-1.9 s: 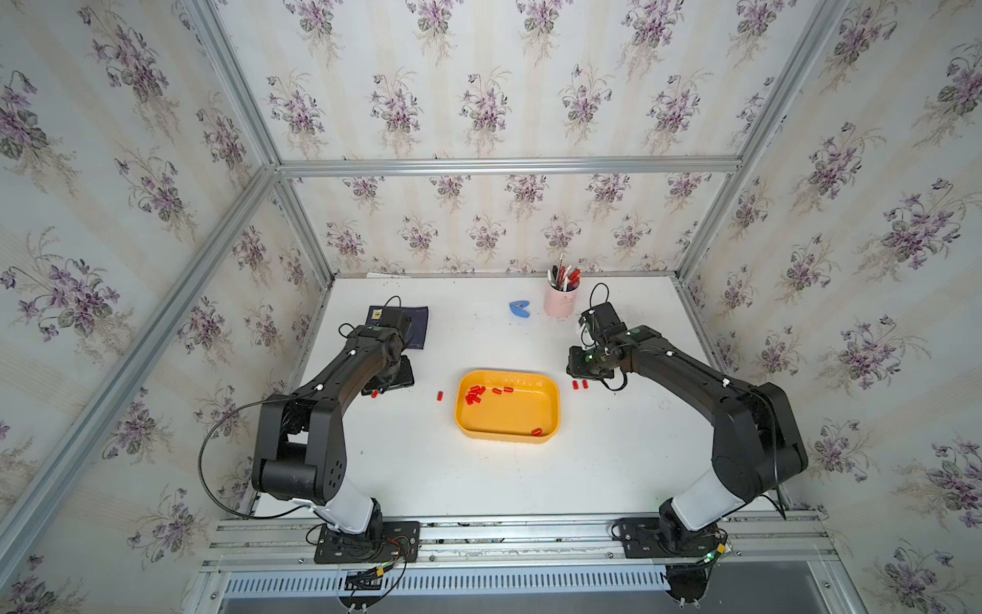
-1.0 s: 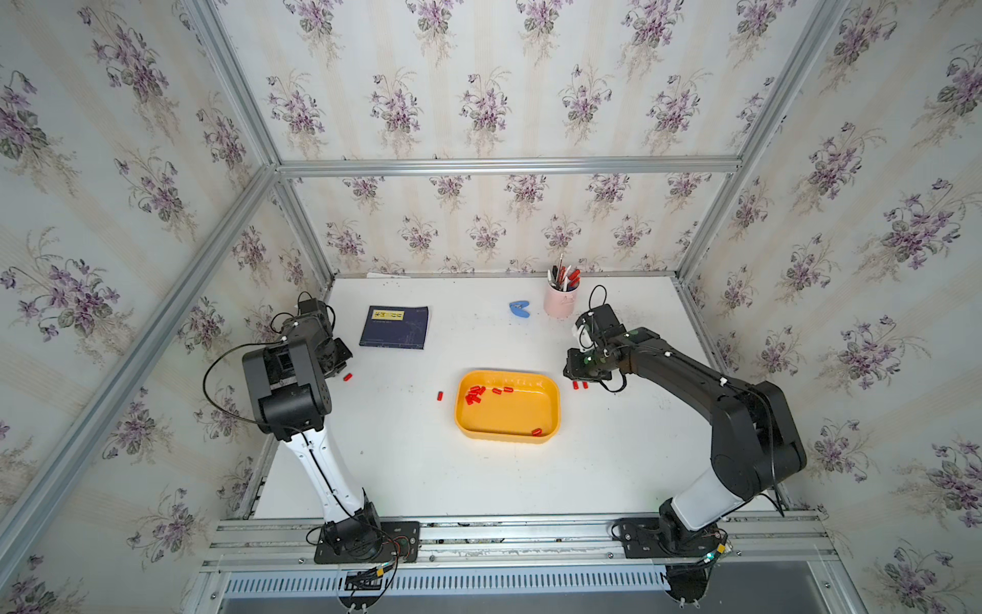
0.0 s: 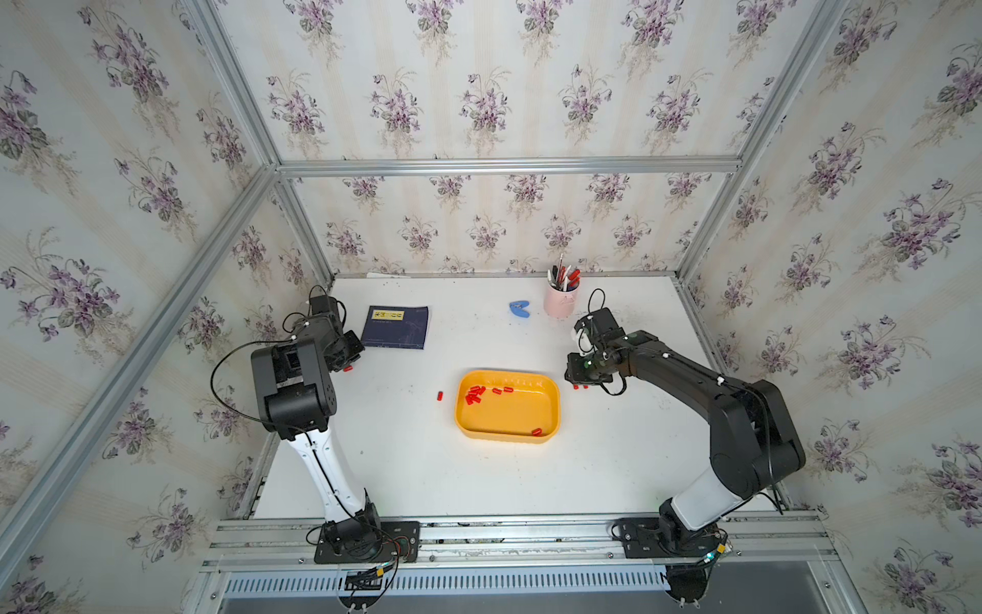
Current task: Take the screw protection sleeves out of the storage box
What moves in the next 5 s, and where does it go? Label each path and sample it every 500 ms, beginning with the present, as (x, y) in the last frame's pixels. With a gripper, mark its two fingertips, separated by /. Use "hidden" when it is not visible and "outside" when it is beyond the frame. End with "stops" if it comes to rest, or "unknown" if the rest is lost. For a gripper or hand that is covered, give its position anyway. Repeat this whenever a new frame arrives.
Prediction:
red screw protection sleeve: (347, 368) (346, 378) (345, 385) (344, 389) (344, 392) (344, 393) (344, 393) hidden hidden hidden (428, 396)
robot's left gripper: (350, 365)/(355, 362) (356, 371)/(366, 365) (356, 369)/(372, 351) (346, 406)/(353, 383) (341, 409)/(344, 387) (343, 400)/(345, 379) (344, 400)/(347, 388) (346, 398)/(347, 395) (380, 357)/(382, 355) (425, 377)/(428, 376) (429, 397)/(433, 396)

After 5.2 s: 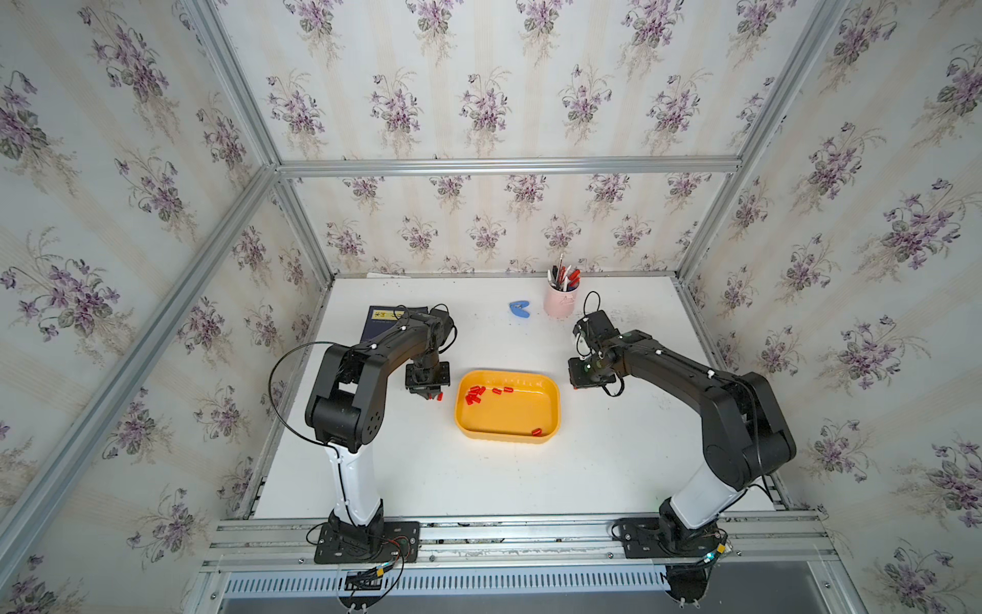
robot's left gripper: (429, 398)/(432, 397) (426, 400)/(432, 400) (424, 400)/(434, 400) (418, 384)/(434, 384) (429, 372)/(445, 370) (456, 381)/(469, 379) (438, 365)/(451, 360) (410, 363)/(422, 357) (409, 368)/(421, 363) stops
robot's right gripper: (572, 381)/(581, 380) (572, 382)/(581, 381) (572, 383)/(580, 382) (570, 376)/(579, 376) (555, 371)/(564, 370) (512, 369)/(520, 367) (492, 385)/(499, 382) (474, 401)/(480, 397) stops

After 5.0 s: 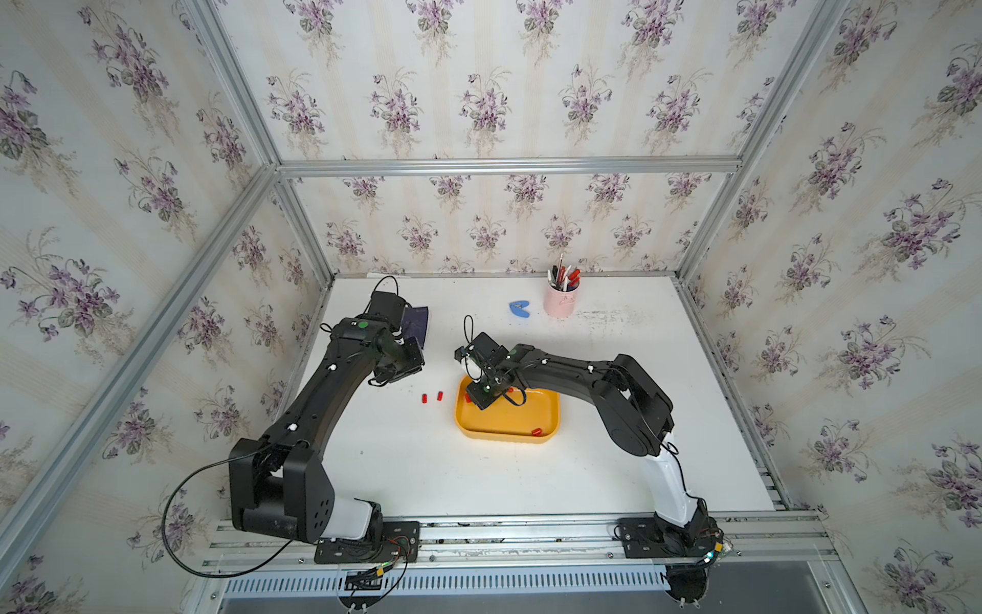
robot's left gripper: (408, 372)/(419, 367) (408, 374)/(418, 369) (408, 373)/(419, 369) (409, 373)/(419, 369) (408, 374)/(418, 369) (407, 377)/(417, 373) (406, 377)/(417, 373) (411, 382)/(423, 378) (427, 387)/(438, 384) (489, 389)/(498, 390) (484, 392)/(493, 395)
robot's right gripper: (473, 400)/(478, 396) (478, 402)/(479, 401) (501, 379)/(502, 378) (567, 369)/(569, 369) (567, 382)/(568, 382) (565, 384)/(569, 384) (566, 380)/(573, 380) (553, 357)/(562, 357) (499, 380)/(507, 378) (560, 343)/(568, 345) (559, 353)/(567, 354)

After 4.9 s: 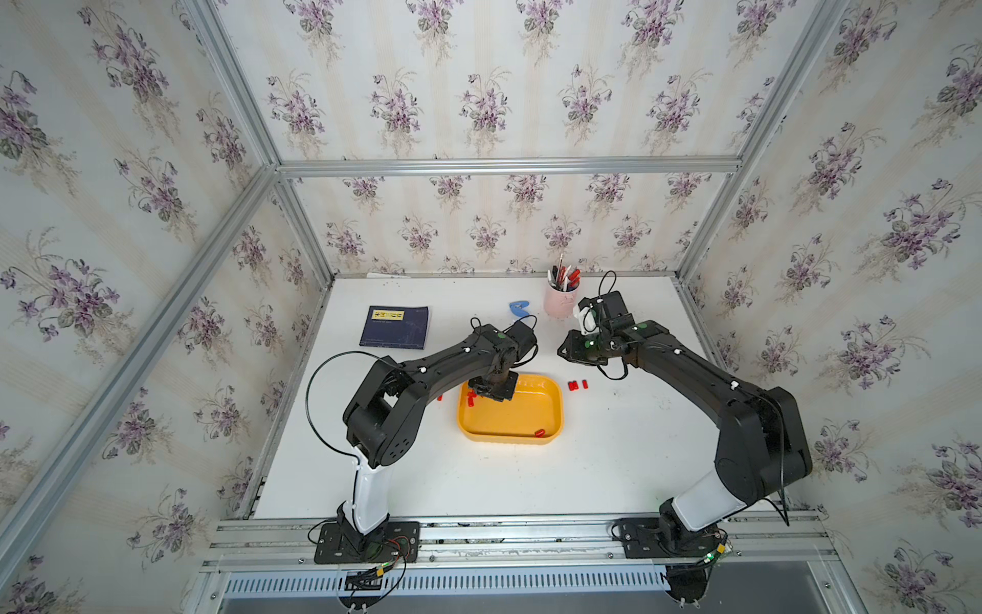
robot's left gripper: (486, 393)/(495, 396) (481, 391)/(489, 394) (481, 392)/(483, 393) (480, 383)/(484, 384) (445, 380)/(450, 380) (427, 395)/(432, 395) (429, 398)/(433, 398) (429, 399)/(435, 399) (428, 396)/(436, 397) (430, 375)/(443, 374) (457, 373)/(472, 375)
robot's right gripper: (559, 352)/(567, 353) (559, 355)/(567, 356) (559, 355)/(567, 356) (559, 355)/(567, 356) (559, 356)/(568, 357) (560, 359)/(568, 360) (560, 361)/(568, 362) (561, 364)/(569, 365) (561, 365)/(569, 366) (538, 363)/(546, 362) (516, 374)/(523, 372)

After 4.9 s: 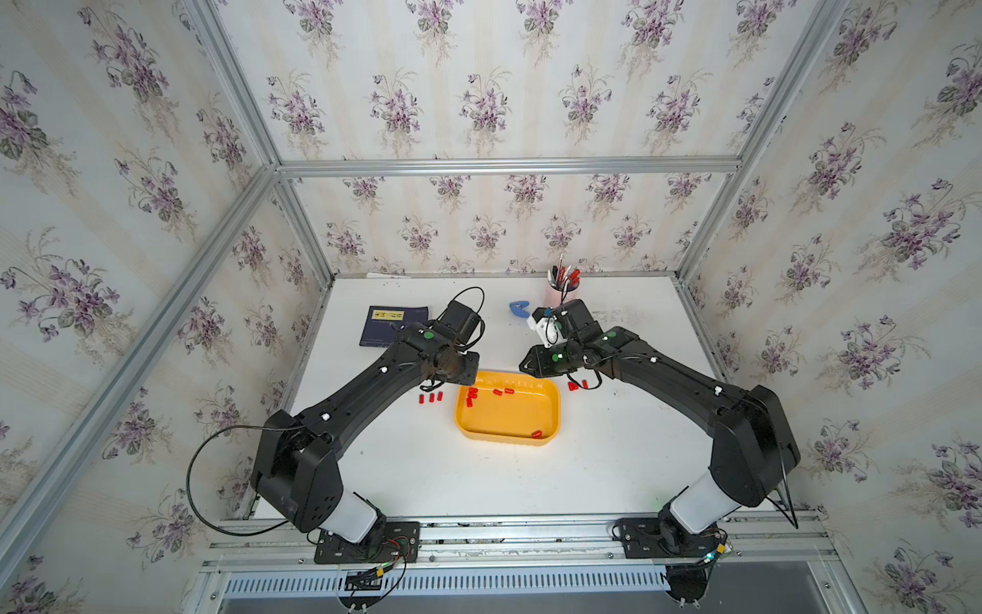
robot's left gripper: (456, 372)/(471, 374) (452, 379)/(466, 380) (446, 383)/(460, 383) (447, 386)/(460, 386) (448, 386)/(461, 386) (449, 391)/(462, 392) stops
robot's right gripper: (521, 367)/(529, 366) (499, 391)/(507, 387) (494, 395)/(501, 389) (496, 393)/(503, 387) (496, 391)/(502, 387) (493, 388)/(501, 384) (490, 387)/(500, 382) (489, 385)/(499, 381) (487, 379)/(493, 377) (493, 375)/(496, 374) (539, 363)/(543, 363)

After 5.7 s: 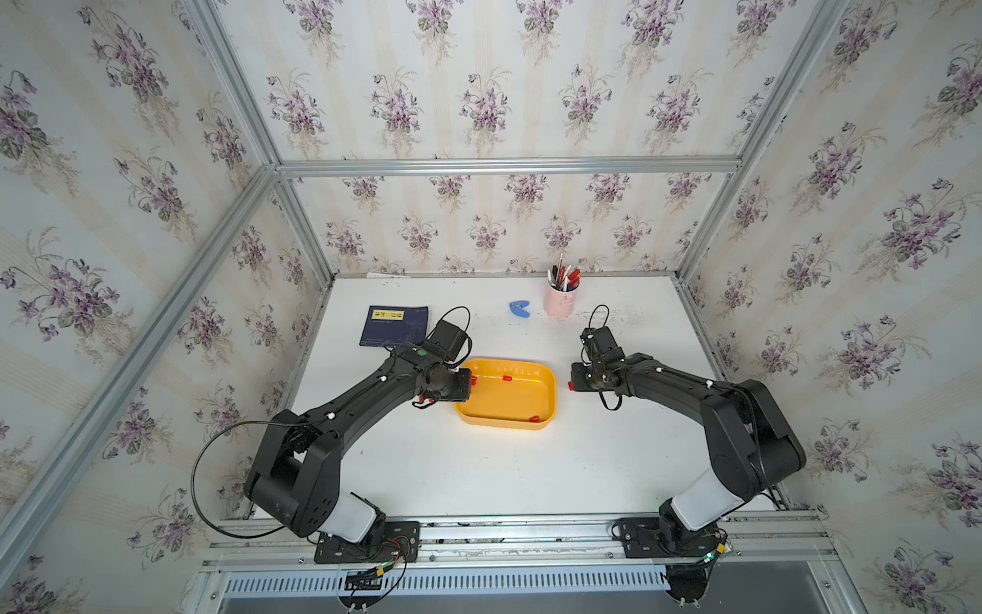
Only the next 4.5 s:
robot's left gripper: (455, 393)/(467, 393) (456, 393)/(467, 394) (455, 394)/(466, 395) (455, 395)/(466, 395) (458, 386)/(472, 386) (487, 372)/(500, 377) (500, 373)/(512, 381) (485, 366)/(501, 376) (437, 386)/(459, 396) (447, 392)/(462, 398)
robot's right gripper: (578, 379)/(582, 379) (579, 381)/(583, 381) (577, 381)/(584, 381) (577, 375)/(584, 375) (551, 352)/(558, 352) (554, 341)/(561, 342) (559, 345)/(566, 346) (559, 367)/(568, 369) (553, 382)/(563, 384) (551, 379)/(561, 381)

